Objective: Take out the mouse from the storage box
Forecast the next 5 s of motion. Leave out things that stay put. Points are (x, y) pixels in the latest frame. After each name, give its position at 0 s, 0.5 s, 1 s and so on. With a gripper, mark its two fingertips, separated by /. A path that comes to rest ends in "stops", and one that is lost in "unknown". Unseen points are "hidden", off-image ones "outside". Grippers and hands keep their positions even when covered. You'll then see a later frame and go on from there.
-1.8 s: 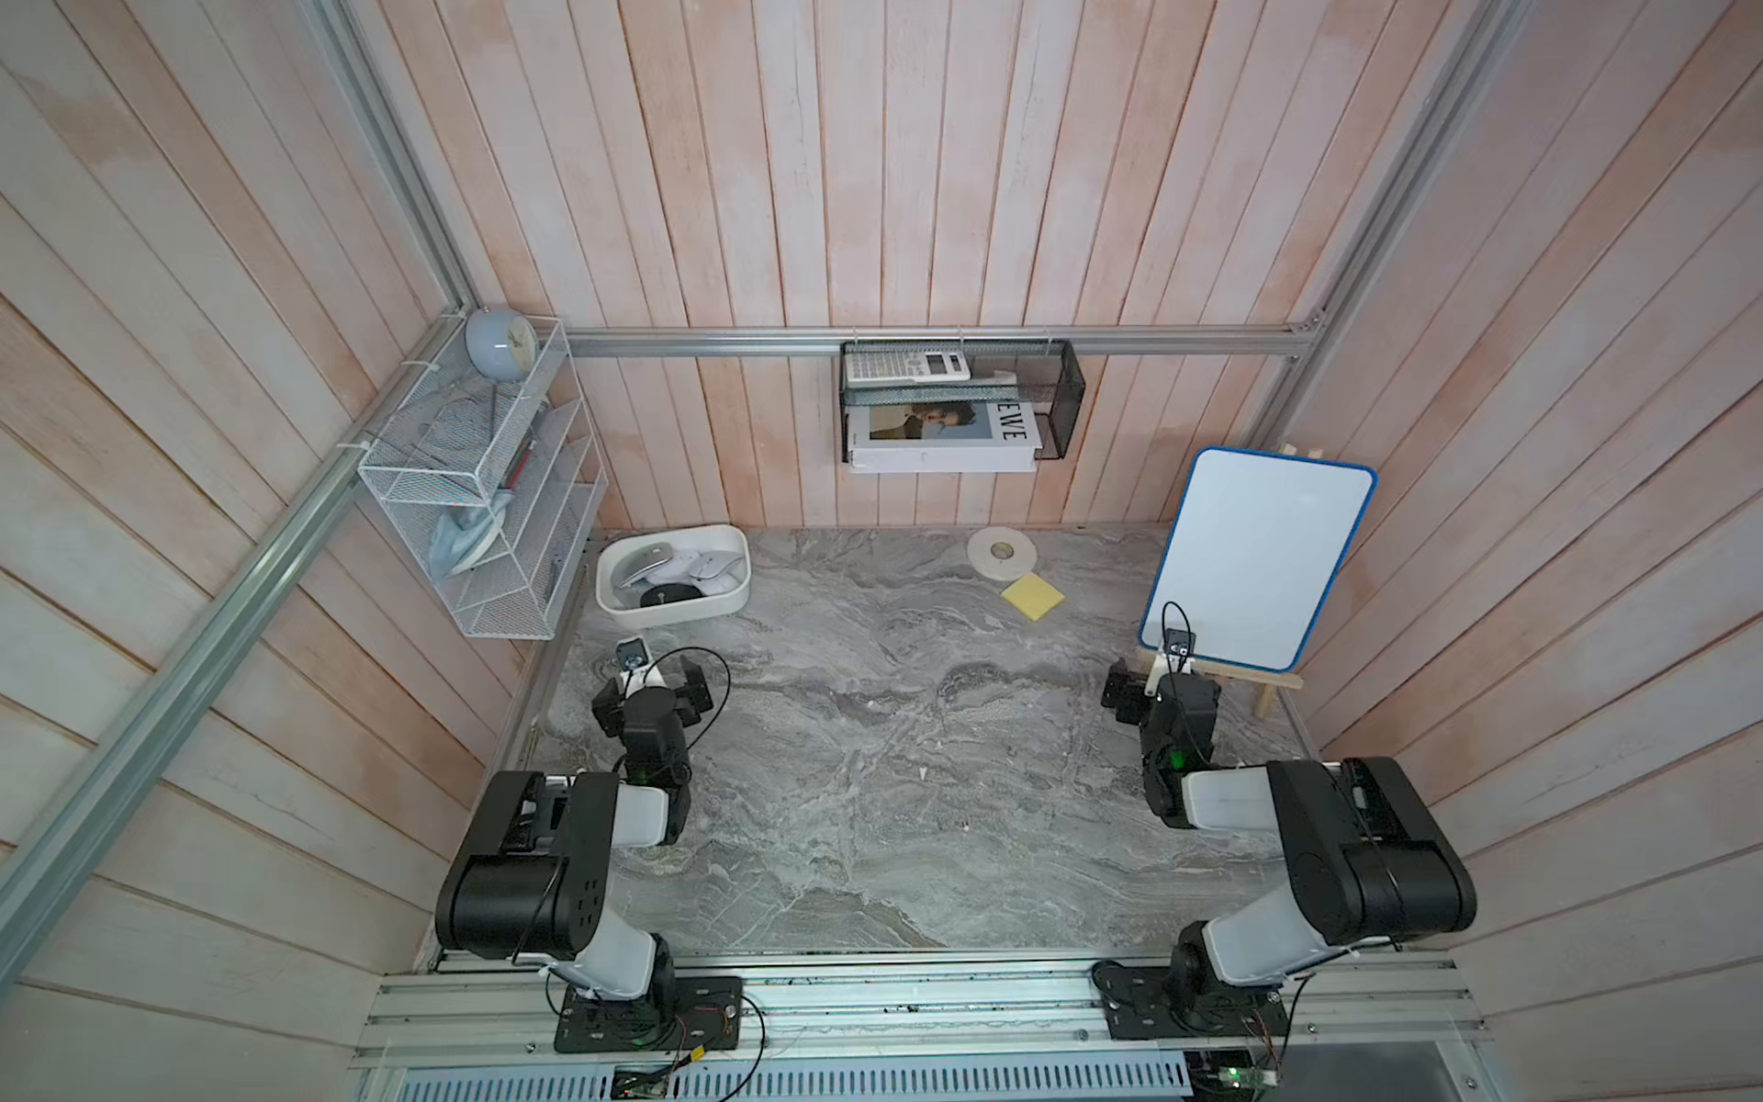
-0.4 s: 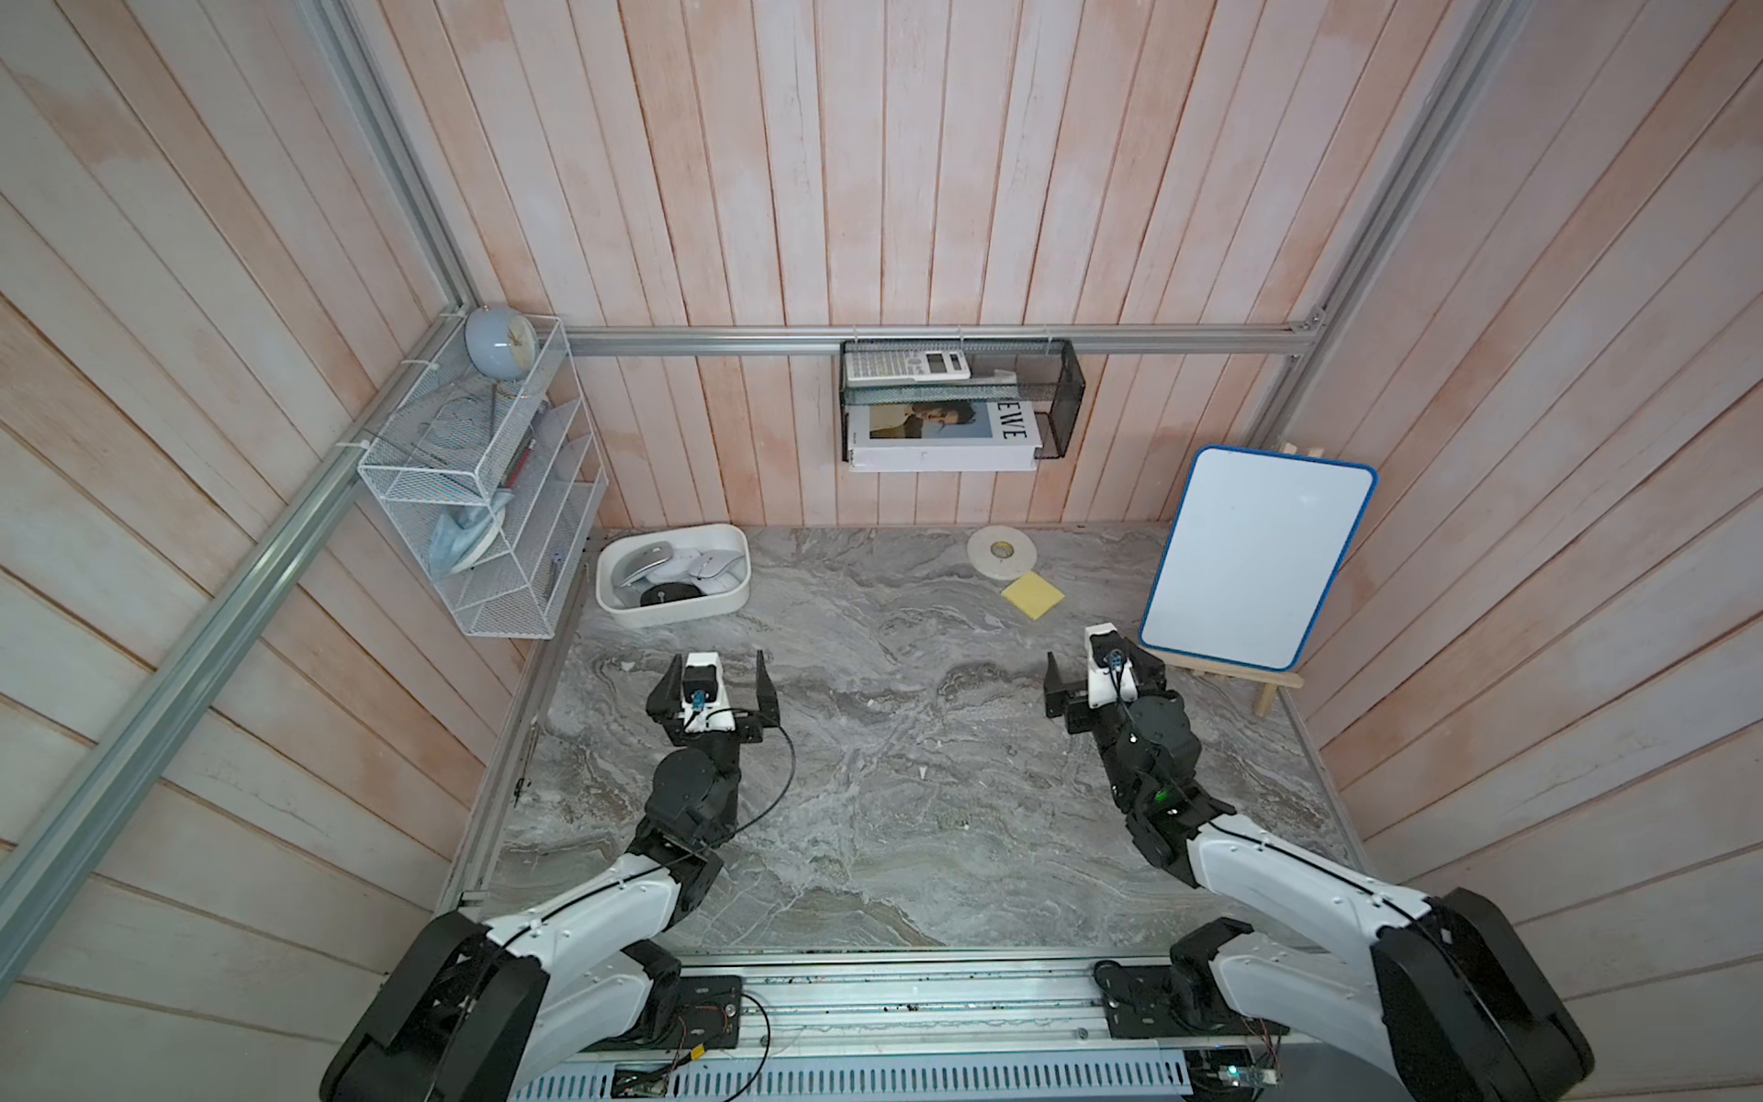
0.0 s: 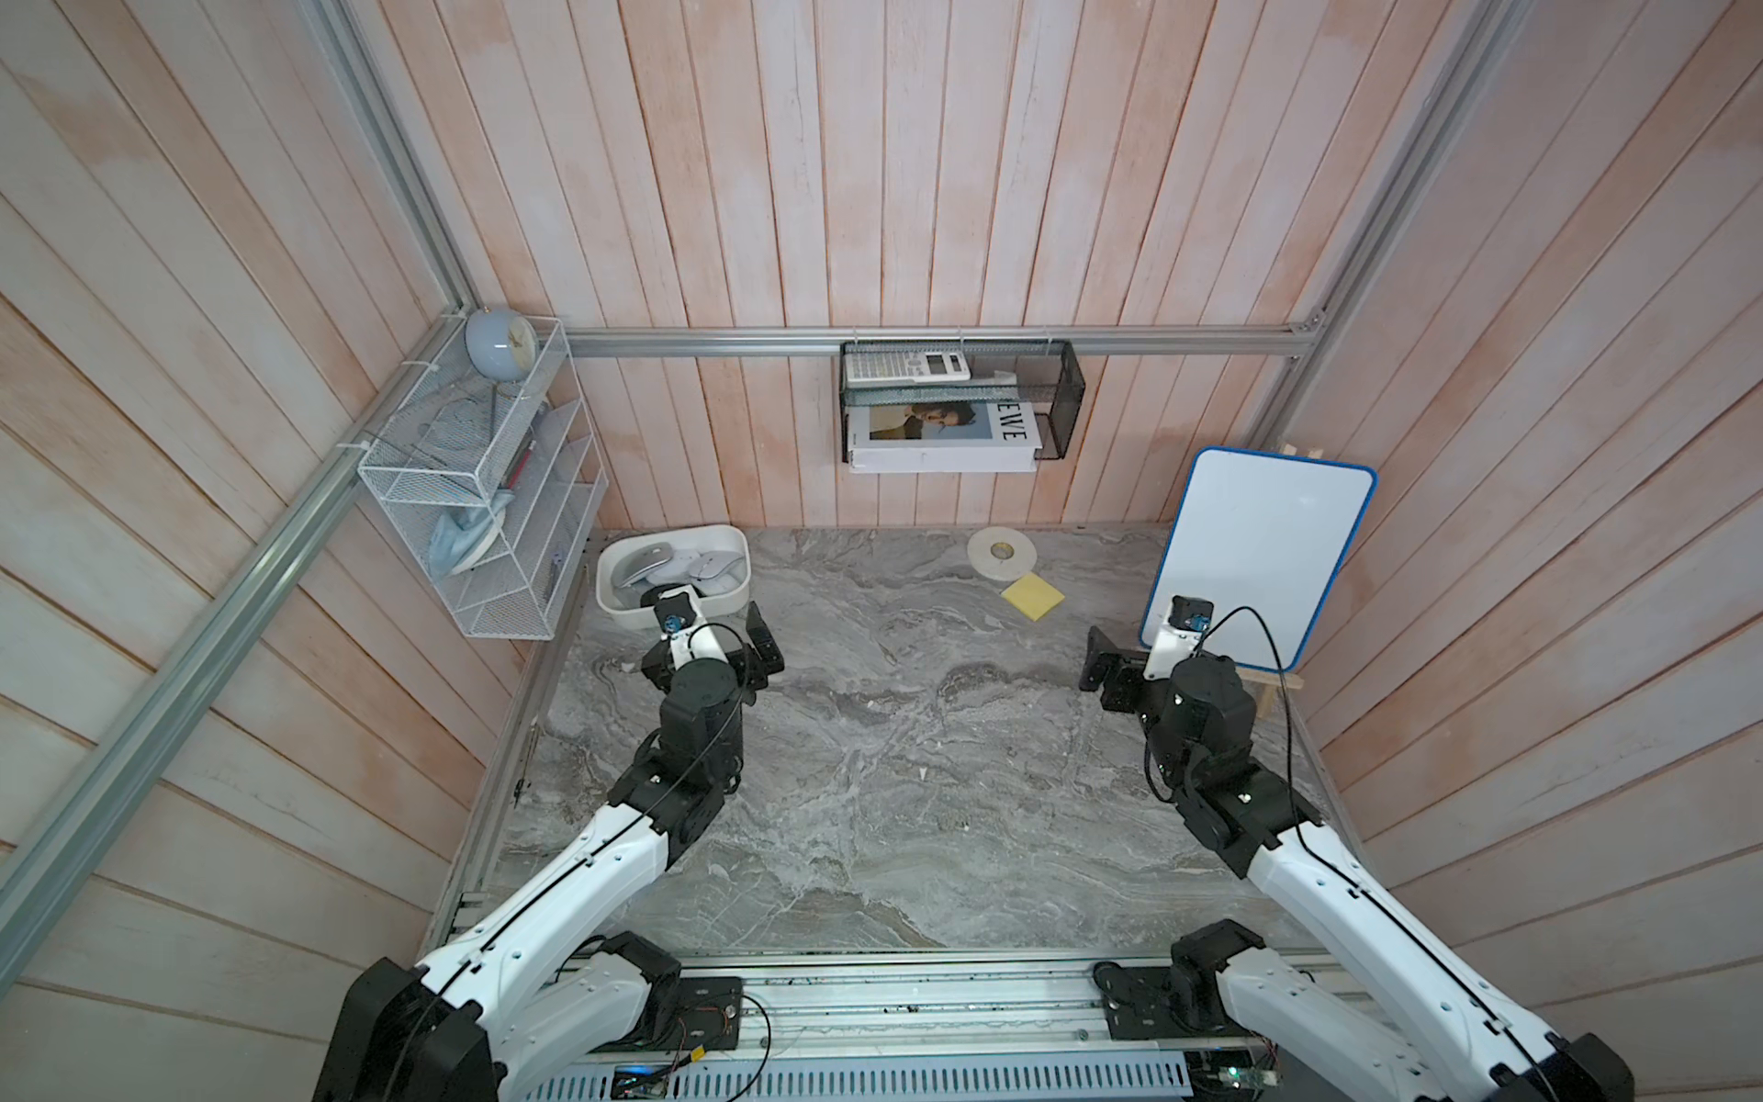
white storage box: (672, 576) (672, 576) (672, 576) (672, 576) (672, 576) (677, 576) (716, 593) (775, 621) (820, 650) (860, 669) (868, 672)
silver mouse: (645, 565) (645, 565) hidden hidden hidden hidden hidden hidden hidden hidden (865, 636)
pale lavender mouse: (711, 579) hidden hidden (716, 579) (716, 579) (718, 582) (749, 602) (800, 633) (847, 668) (885, 690) (892, 694)
black mouse: (669, 595) (669, 595) hidden hidden hidden hidden hidden hidden hidden (835, 683) (835, 683)
robot's left gripper: (679, 628)/(753, 606) (672, 611)/(733, 575) (650, 624)/(681, 587) (655, 618)/(677, 585) (662, 623)/(679, 597) (667, 614)/(676, 600) (680, 617)/(686, 609) (731, 649)/(735, 644) (768, 675)/(772, 672) (806, 697)/(822, 685) (748, 651)/(802, 628)
robot's right gripper: (1092, 630)/(1167, 638) (1105, 669)/(1173, 691) (1095, 673)/(1161, 693) (1087, 676)/(1152, 695) (1082, 676)/(1146, 695) (1081, 677)/(1145, 696) (1081, 677)/(1145, 696) (1079, 683)/(1144, 701) (1069, 689)/(1132, 706) (1053, 697)/(1115, 712) (1017, 708)/(1078, 720)

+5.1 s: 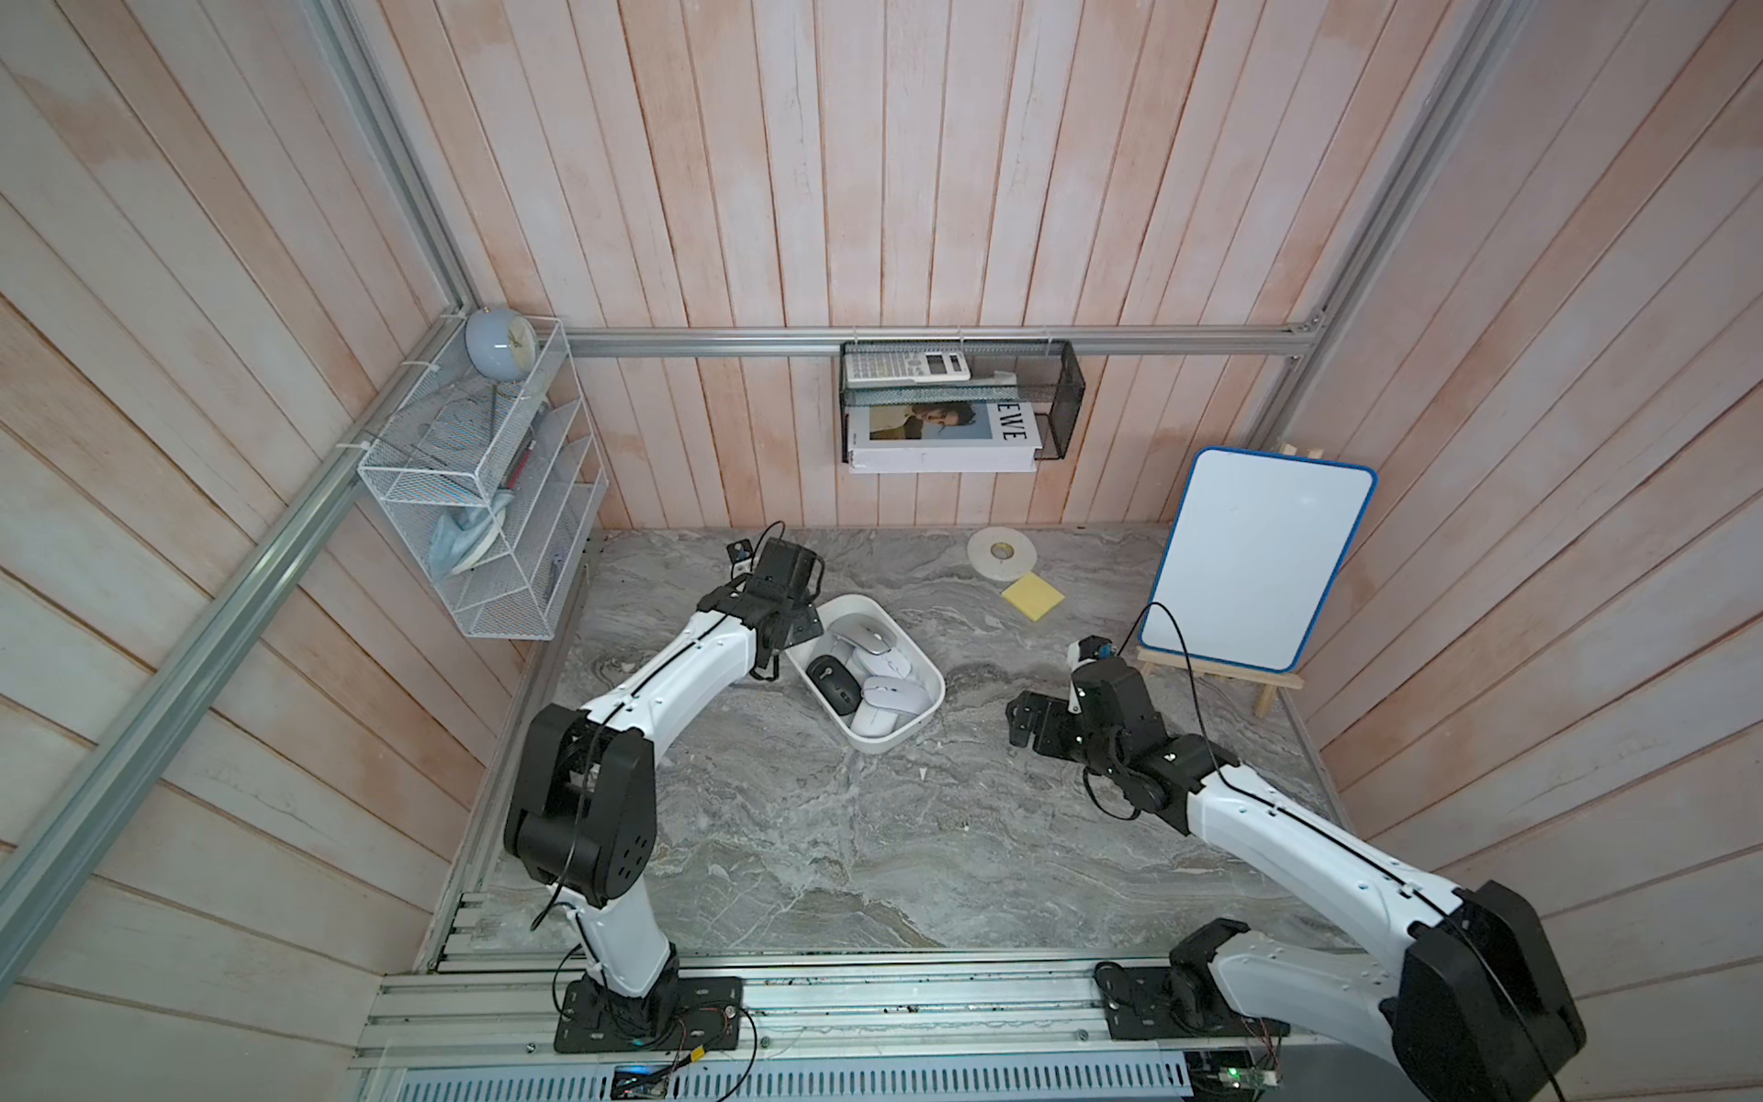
white storage box: (868, 672) (868, 672) (868, 672) (878, 672) (920, 670) (928, 669) stops
silver mouse: (865, 636) (865, 636) (865, 636) (875, 639) (903, 639) (904, 641) (905, 643) (910, 647) (912, 650) hidden hidden
pale lavender mouse: (892, 694) (892, 694) (892, 694) (903, 692) (951, 678) (965, 673) stops
black mouse: (835, 683) (835, 683) (835, 683) (848, 686) (901, 691) (914, 693) stops
robot's left gripper: (742, 638)/(799, 617) (775, 617)/(832, 604) (793, 618)/(847, 604) (804, 643)/(854, 631) (838, 677)/(891, 664) (834, 673)/(891, 655) (835, 668)/(886, 650) (859, 690)/(911, 675) (831, 650)/(892, 648) (868, 630)/(923, 656) (871, 646)/(919, 679)
robot's right gripper: (1008, 708)/(1069, 721) (957, 704)/(1011, 727) (899, 706)/(945, 730) (898, 695)/(940, 717) (947, 674)/(989, 698) (970, 666)/(1018, 687) (968, 677)/(1015, 698) (968, 657)/(1013, 678) (994, 666)/(1044, 682) (1011, 694)/(1064, 708) (1011, 708)/(1064, 721)

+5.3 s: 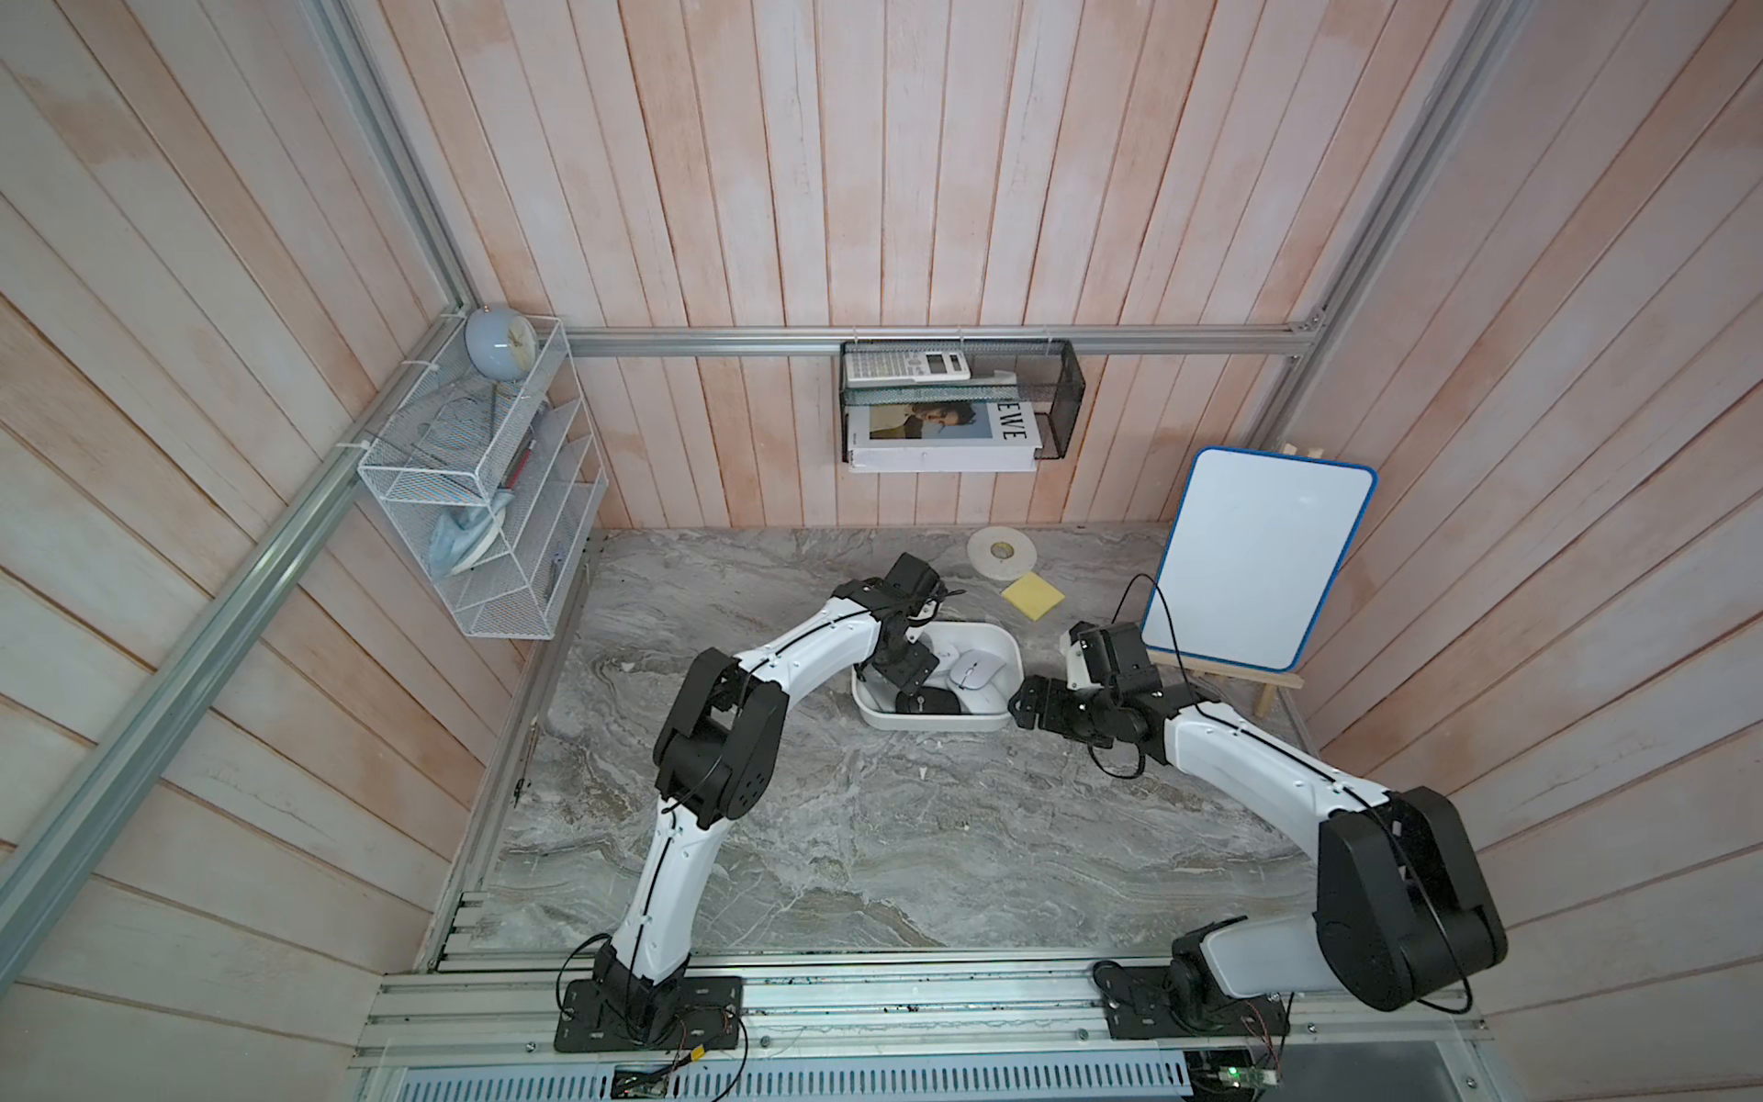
robot's left gripper: (873, 644)/(916, 678) (886, 647)/(908, 667) (886, 653)/(899, 664) (872, 625)/(886, 635) (781, 625)/(798, 631) (737, 654)/(752, 659) (737, 673)/(752, 679) (742, 675)/(769, 685) (750, 671)/(789, 675) (760, 693)/(812, 686) (764, 695)/(820, 687)
robot's right gripper: (1009, 706)/(1061, 720) (1008, 709)/(1059, 723) (1006, 714)/(1057, 728) (1005, 714)/(1056, 728) (1003, 716)/(1054, 730) (1004, 714)/(1055, 727) (1005, 715)/(1057, 728) (1009, 714)/(1062, 727) (1012, 707)/(1069, 710) (966, 705)/(1021, 676) (957, 698)/(1002, 661)

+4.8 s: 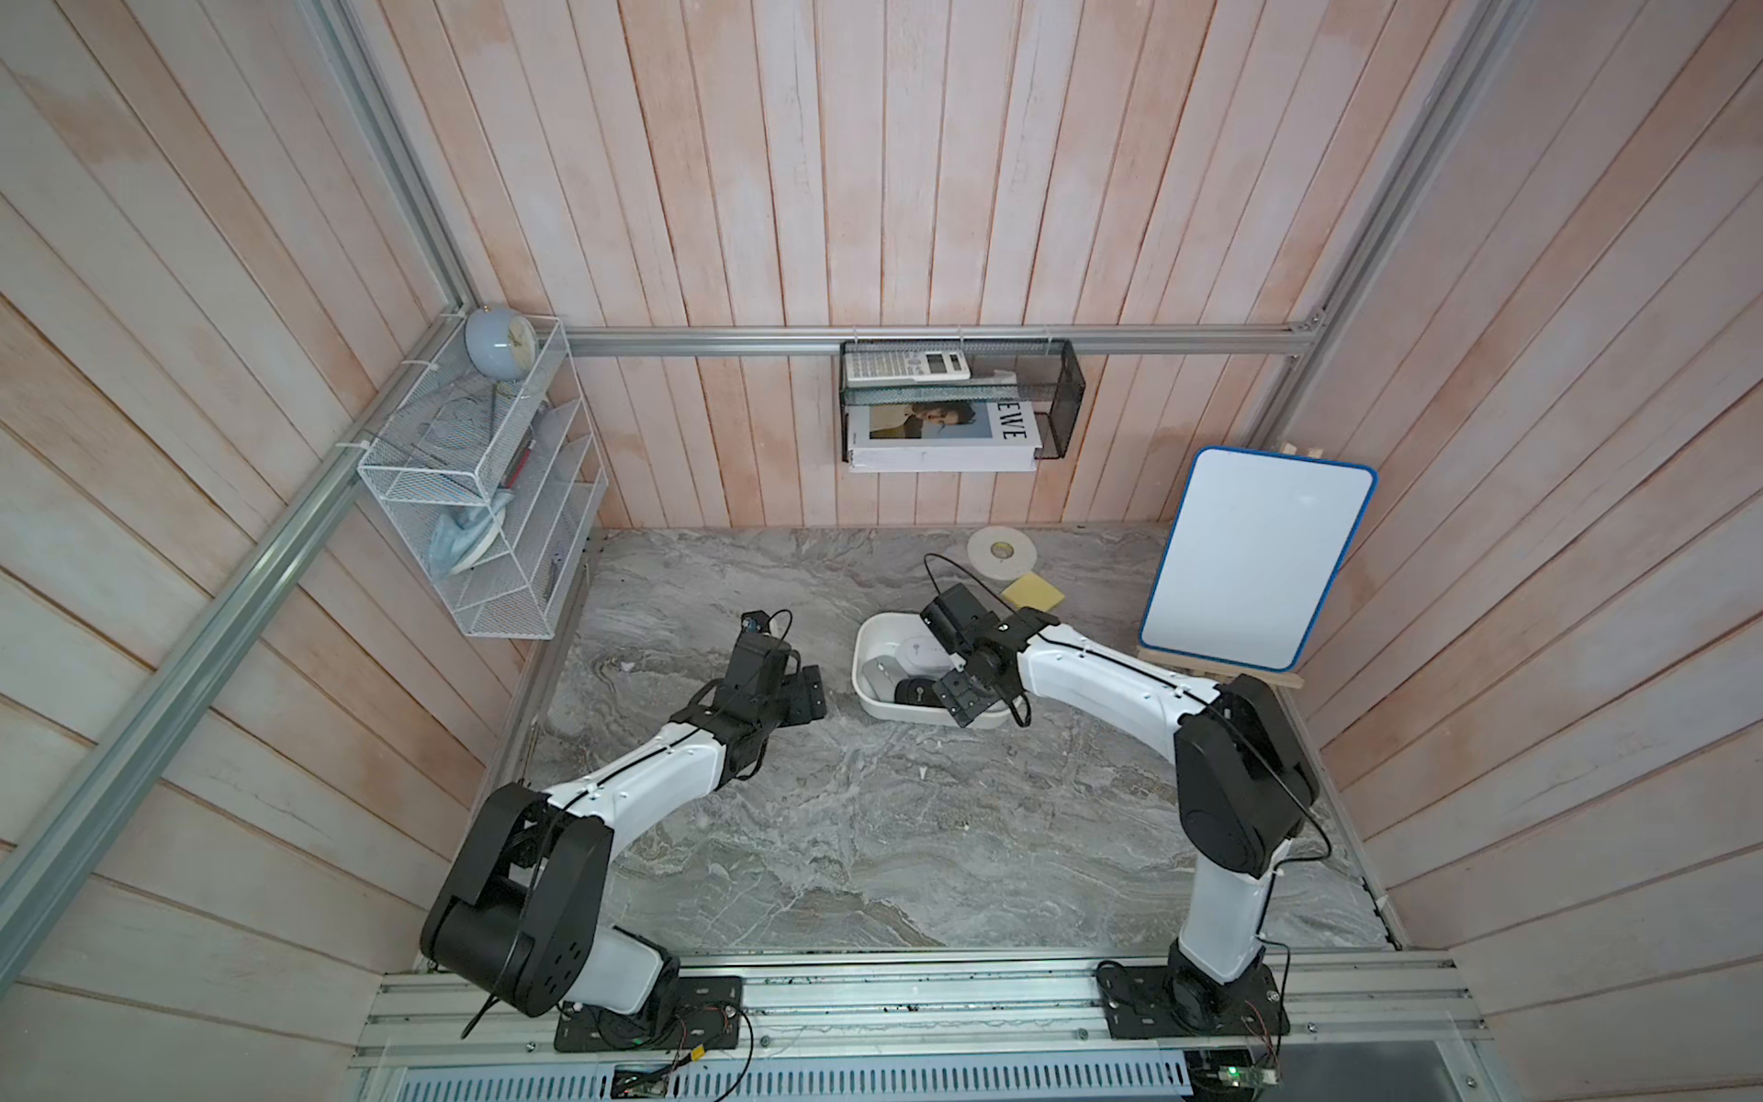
robot's left gripper: (765, 690)/(819, 682) (765, 691)/(820, 684) (764, 692)/(820, 685) (765, 692)/(821, 684) (766, 690)/(823, 682) (765, 689)/(822, 681) (746, 679)/(806, 669) (734, 686)/(796, 674) stops
robot's right gripper: (960, 702)/(1007, 667) (962, 691)/(998, 657) (974, 675)/(999, 651) (974, 672)/(993, 652) (977, 663)/(989, 650) (985, 651)/(998, 639) (981, 663)/(998, 650) (1001, 737)/(1017, 722) (1024, 769)/(1040, 756) stops

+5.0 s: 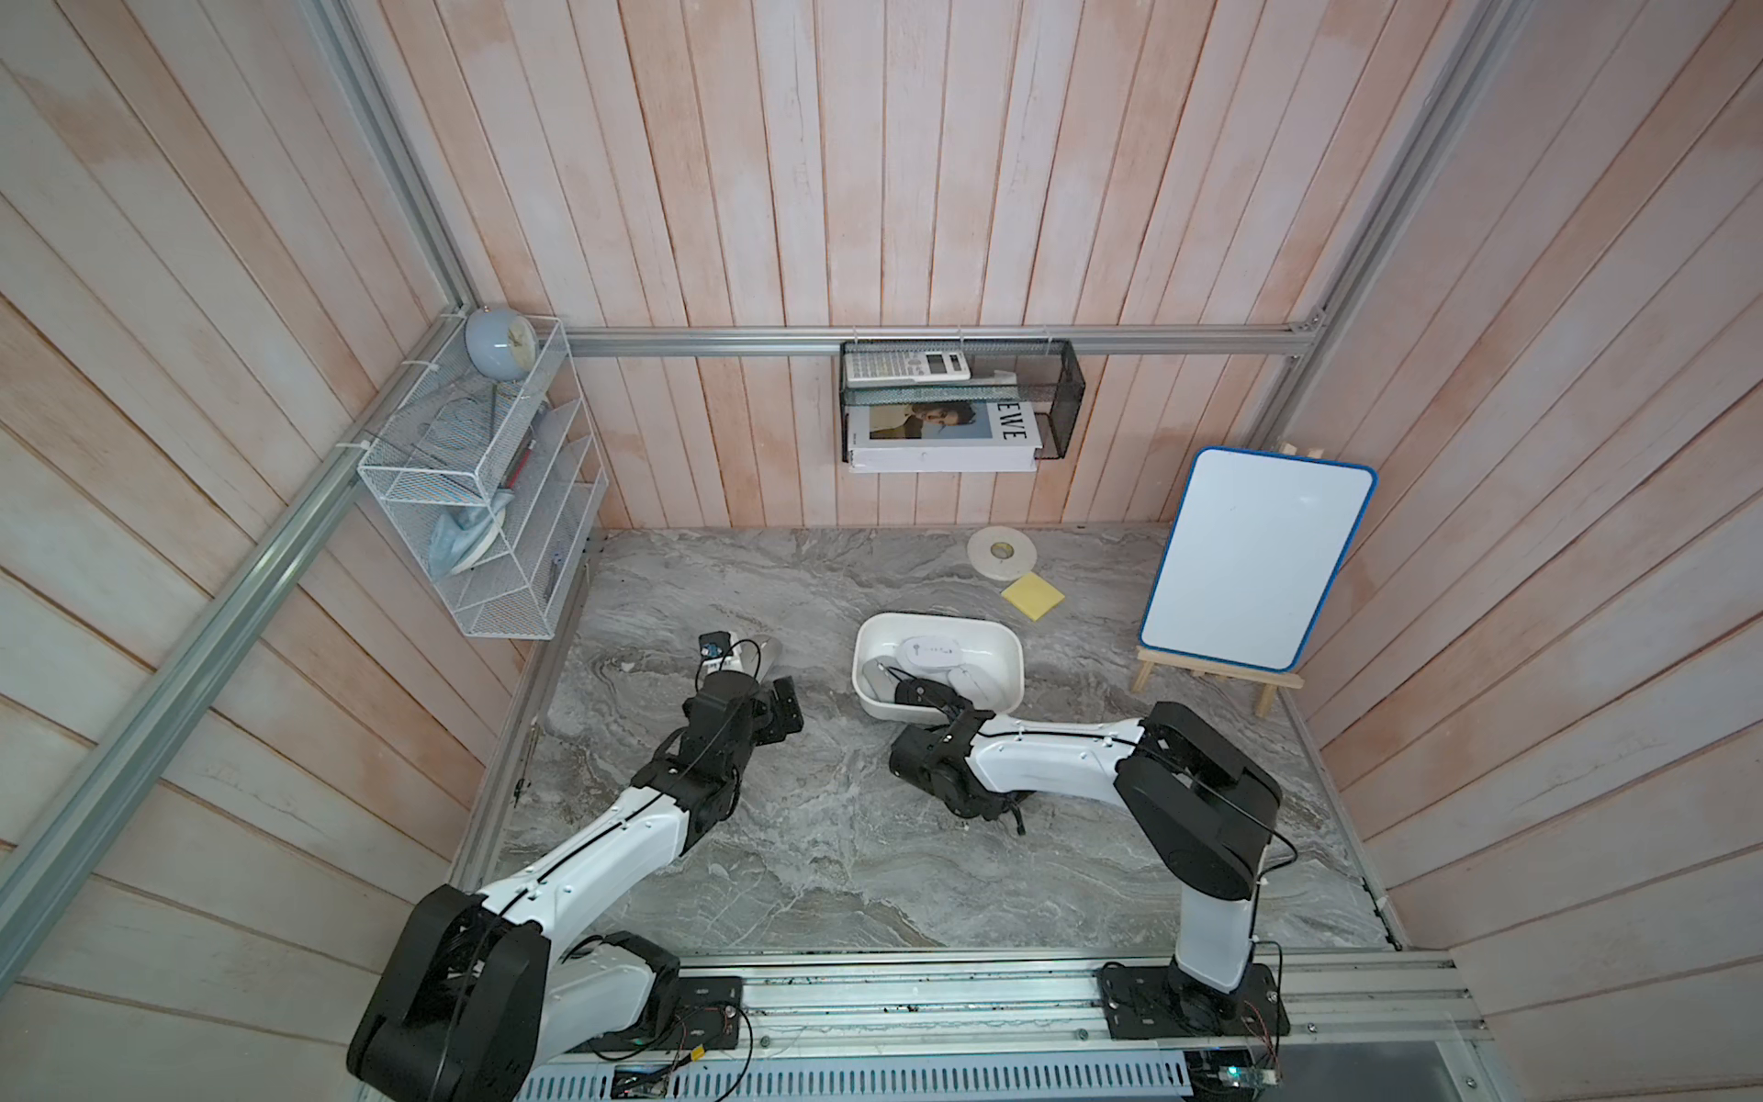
robot's left gripper: (727, 694)/(790, 682) (725, 690)/(788, 678) (725, 692)/(788, 679) (750, 684)/(815, 676) (846, 666)/(913, 683) (896, 645)/(949, 679) (896, 663)/(938, 699) (900, 667)/(938, 701) (896, 667)/(934, 699) (897, 676)/(920, 695) (898, 684)/(914, 696)
robot's right gripper: (1022, 775)/(1039, 762) (1007, 784)/(1036, 762) (983, 787)/(1027, 761) (968, 774)/(1025, 748) (1006, 756)/(1071, 744) (1021, 749)/(1086, 748) (1012, 754)/(1076, 752) stops

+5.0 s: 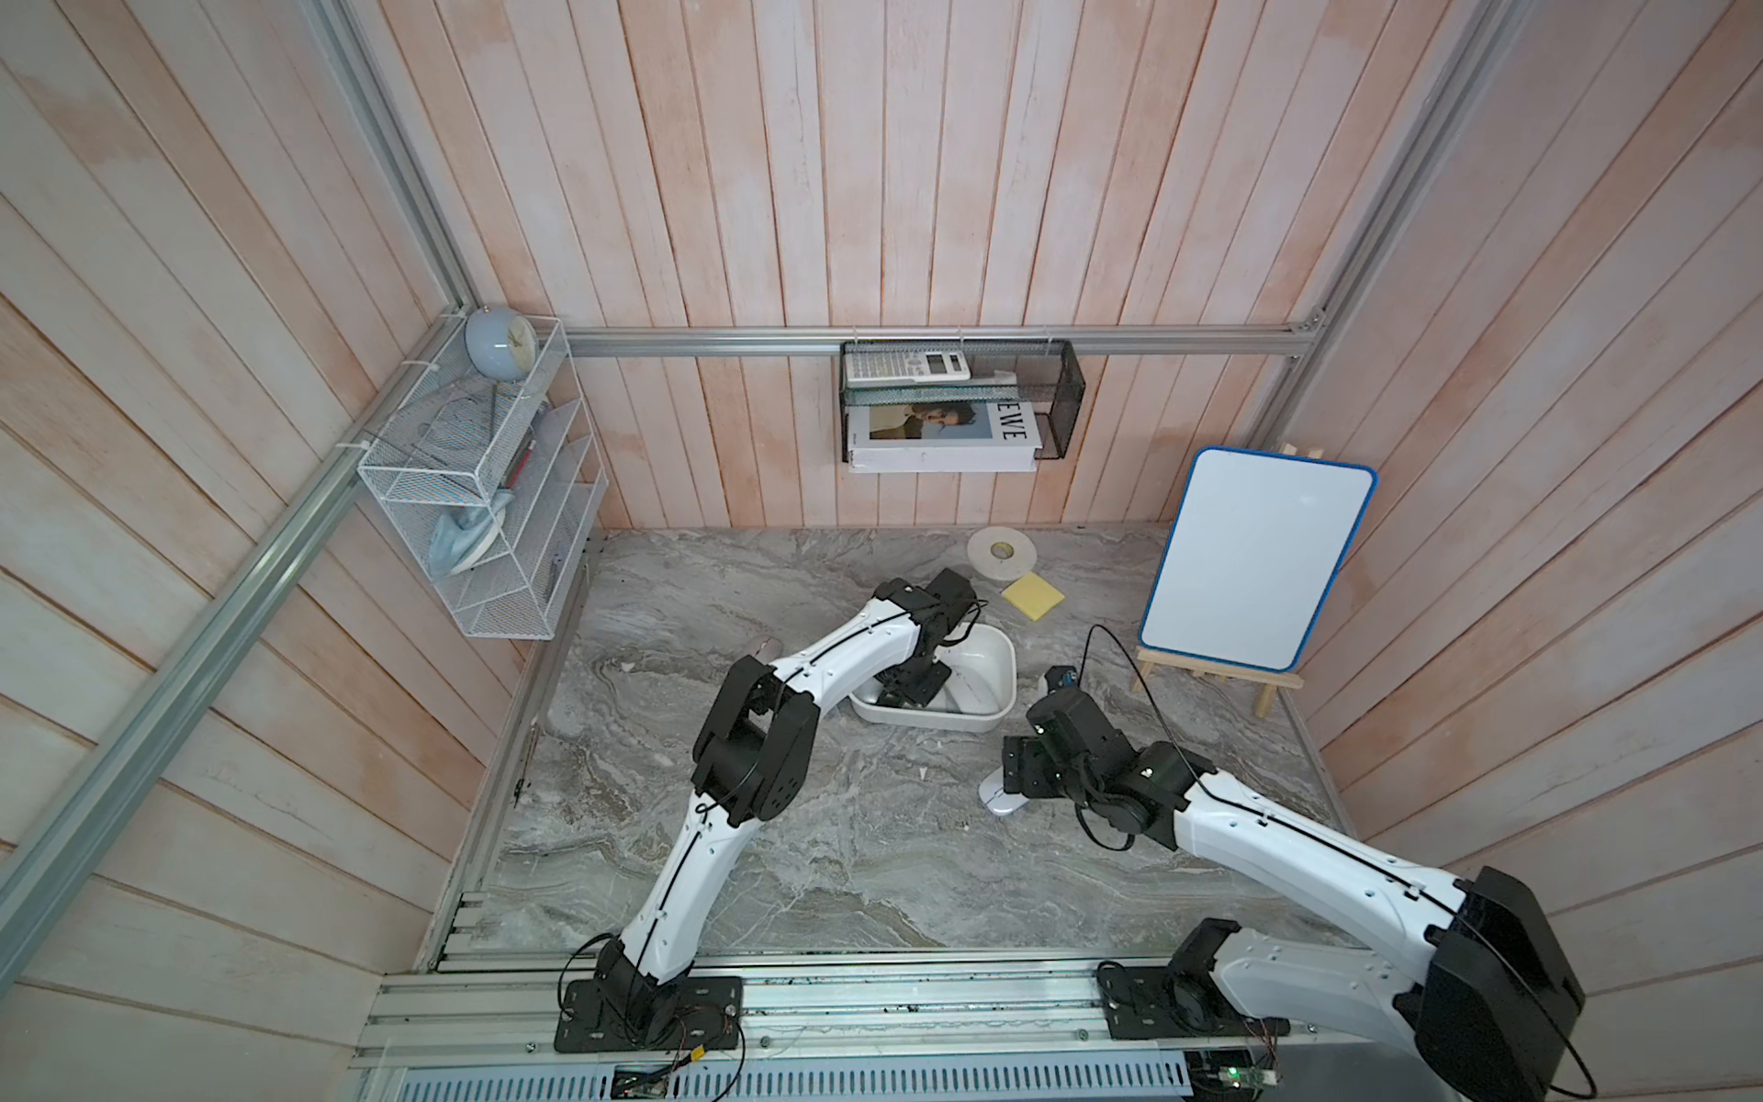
black mouse: (912, 689) (909, 675) (887, 656) hidden hidden hidden hidden (934, 780) stops
robot's left gripper: (898, 684)/(914, 696) (901, 665)/(918, 676) (886, 640)/(907, 649) (900, 685)/(922, 691) (934, 727)/(957, 731) (948, 750)/(970, 752) (948, 763)/(970, 764) (936, 769)/(964, 768) (927, 770)/(968, 767) (889, 759)/(950, 759) (836, 680)/(907, 682)
robot's right gripper: (1004, 755)/(1066, 754) (1004, 755)/(1066, 753) (1011, 754)/(1073, 752) (1035, 740)/(1101, 739) (1044, 744)/(1111, 745) (1045, 748)/(1112, 749) (1045, 748)/(1112, 749) (1046, 748)/(1114, 750) (1046, 749)/(1114, 751) (1046, 749)/(1114, 751) (1036, 733)/(1105, 734)

